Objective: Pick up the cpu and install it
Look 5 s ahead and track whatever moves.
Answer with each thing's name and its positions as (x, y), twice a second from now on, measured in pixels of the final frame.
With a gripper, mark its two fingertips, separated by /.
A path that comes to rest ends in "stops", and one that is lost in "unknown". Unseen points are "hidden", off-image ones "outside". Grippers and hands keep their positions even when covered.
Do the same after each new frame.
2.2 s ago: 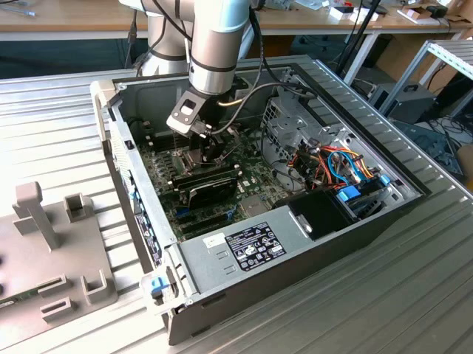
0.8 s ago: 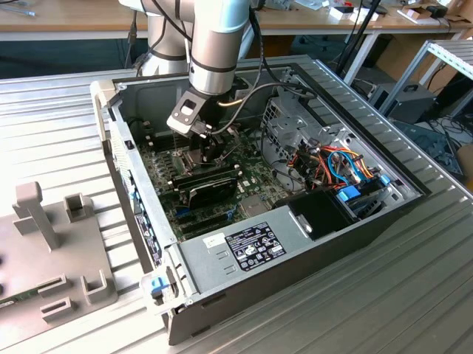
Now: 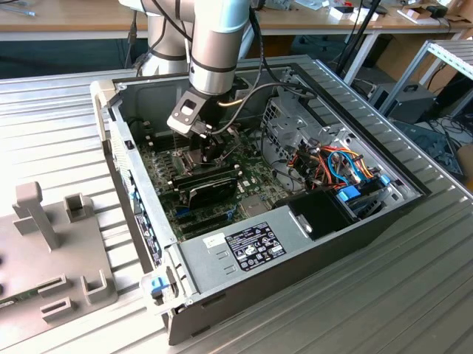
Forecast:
gripper: (205, 163)/(196, 150) (205, 163)/(196, 150) (206, 163)/(196, 149) (206, 163)/(196, 149) (206, 164)/(196, 148) (207, 161)/(196, 145) (208, 157)/(197, 141) (207, 157)/(196, 141) (206, 157)/(195, 141) (206, 156)/(196, 142) (202, 152)/(199, 148)

